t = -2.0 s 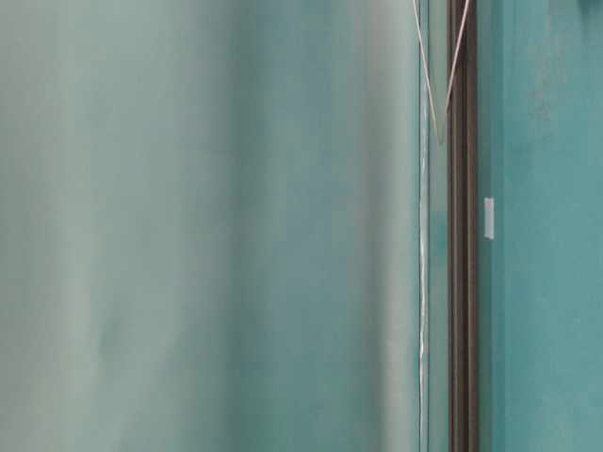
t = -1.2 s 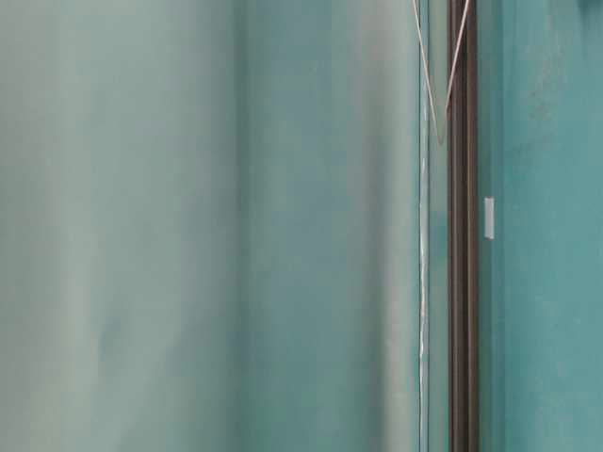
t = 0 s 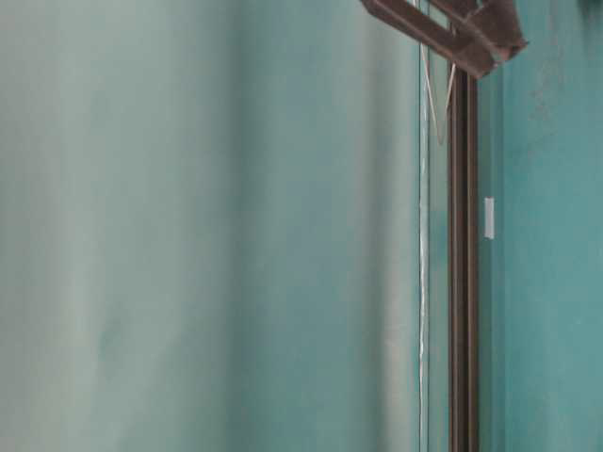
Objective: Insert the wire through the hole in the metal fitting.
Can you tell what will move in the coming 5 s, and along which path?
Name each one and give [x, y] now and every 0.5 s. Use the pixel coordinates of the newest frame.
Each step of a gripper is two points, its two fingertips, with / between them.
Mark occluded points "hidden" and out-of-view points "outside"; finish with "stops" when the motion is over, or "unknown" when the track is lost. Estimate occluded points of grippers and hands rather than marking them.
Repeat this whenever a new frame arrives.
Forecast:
thin white wire: [442, 75] [442, 75] [442, 75] [442, 75] [442, 75] [442, 75] [490, 87] [482, 96] [461, 80] [454, 72] [458, 70]
right gripper: [488, 72]/[520, 50] [545, 58]/[583, 35] [586, 60]/[601, 40] [590, 74]/[601, 53] [601, 85]/[601, 68] [601, 80]/[601, 72] [579, 82]/[589, 71] [506, 70]/[519, 58] outside outside outside

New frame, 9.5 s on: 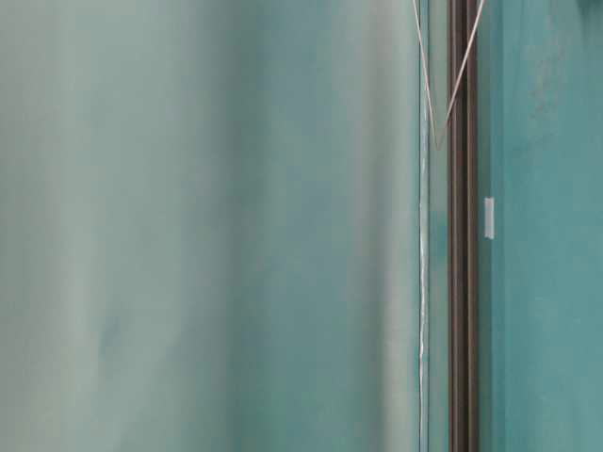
left gripper: outside outside [521, 381]/[531, 387] [580, 336]/[583, 343] [601, 319]/[601, 327] outside outside outside outside outside outside

